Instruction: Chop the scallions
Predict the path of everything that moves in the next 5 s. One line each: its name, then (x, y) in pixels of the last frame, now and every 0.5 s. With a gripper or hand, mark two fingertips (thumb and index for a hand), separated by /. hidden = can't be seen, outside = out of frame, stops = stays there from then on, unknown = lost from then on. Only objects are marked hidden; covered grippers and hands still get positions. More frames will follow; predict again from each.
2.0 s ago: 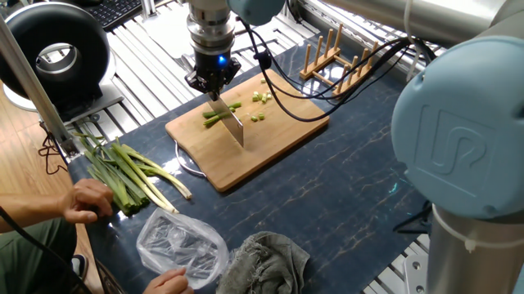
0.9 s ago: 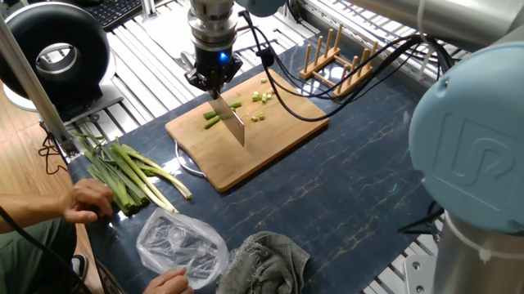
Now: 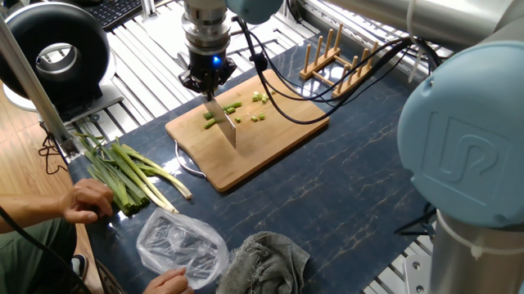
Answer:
gripper: (209, 97)/(209, 97) (208, 98)/(209, 98) (207, 98)/(207, 98) (206, 97)/(207, 97) (210, 99)/(210, 98) (212, 100)/(213, 100) (207, 99)/(208, 98) (211, 94)/(211, 94) (205, 104)/(205, 104) stops

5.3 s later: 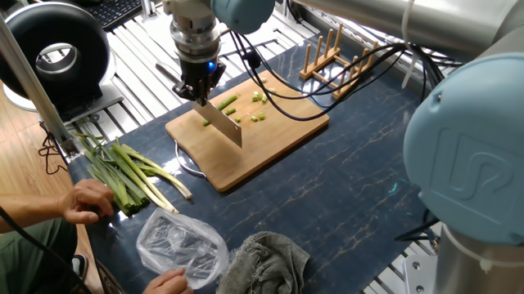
steel cleaver: (207, 111) (208, 112) (207, 111) (208, 108) (216, 102) (229, 92) (241, 80) (248, 74) (251, 71) (254, 68) (255, 65)
hand on the left: (97, 218)/(112, 213) (97, 218)/(112, 213) (97, 218)/(112, 213) (97, 218)/(112, 213) (98, 218)/(112, 213) (99, 218)/(112, 213) (99, 219)/(113, 214) (141, 179)/(154, 171) (210, 113)/(222, 100) (266, 61)/(277, 46) (243, 52)/(258, 42)
gripper: (202, 103)/(202, 103) (203, 103)/(204, 102) (199, 104)/(199, 104) (202, 101)/(202, 101) (211, 94)/(212, 93) (223, 85)/(223, 84) (236, 76)/(237, 75) (244, 71)/(245, 71) (248, 68)/(249, 67) (250, 65)/(250, 65) (251, 63)/(251, 62)

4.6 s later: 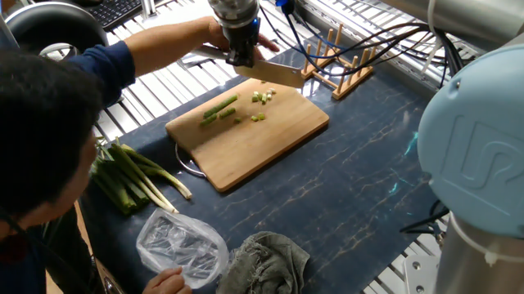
steel cleaver: (254, 68) (256, 64) (257, 63) (258, 60) (259, 59) (260, 64) (260, 70) (257, 74) (252, 69) (276, 51) (302, 39)
hand on the left: (265, 61)/(278, 49) (223, 79)/(237, 69) (125, 212)/(134, 202) (109, 235)/(117, 235) (112, 229)/(119, 233) stops
gripper: (250, 65)/(250, 65) (251, 62)/(251, 62) (252, 61)/(252, 60) (253, 58)/(254, 58) (255, 56)/(255, 56) (257, 62)/(257, 62) (258, 67)/(259, 67) (256, 71)/(256, 71) (247, 72)/(247, 72) (258, 55)/(259, 54) (298, 40)/(298, 39)

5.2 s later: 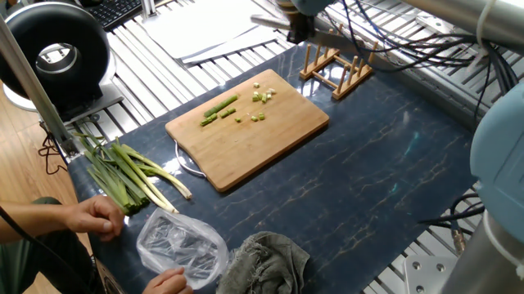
steel cleaver: (311, 35) (313, 38) (311, 44) (308, 50) (312, 50) (320, 48) (328, 46) (330, 48) (327, 53) (324, 55) (321, 56)
hand on the right: (183, 269)/(186, 279) (183, 269)/(186, 279) (183, 269)/(186, 279) (183, 269)/(186, 279) (183, 269)/(186, 280) (182, 270)/(185, 281) (181, 271)/(185, 281) (146, 209)/(154, 220) (99, 117)/(111, 129) (179, 246)/(187, 258) (183, 256)/(187, 266)
gripper: (310, 36)/(310, 36) (314, 37)/(314, 36) (305, 50)/(305, 49) (303, 50)/(303, 50) (311, 44)/(312, 43) (324, 37)/(325, 36) (328, 40)/(328, 40) (325, 47)/(326, 46) (323, 51)/(323, 50) (321, 53)/(321, 52) (317, 56)/(320, 53)

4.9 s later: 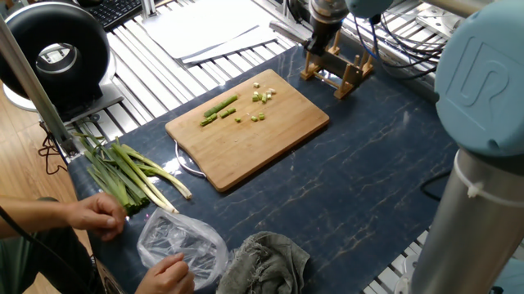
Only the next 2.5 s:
hand on the left: (115, 222)/(121, 229) (113, 223)/(120, 229) (112, 224)/(119, 230) (111, 225)/(119, 230) (111, 225)/(119, 231) (109, 234)/(116, 236)
gripper: (319, 55)/(320, 54) (313, 60)/(320, 51) (313, 61)/(321, 51) (313, 61)/(322, 51) (315, 62)/(323, 51) (322, 64)/(331, 54)

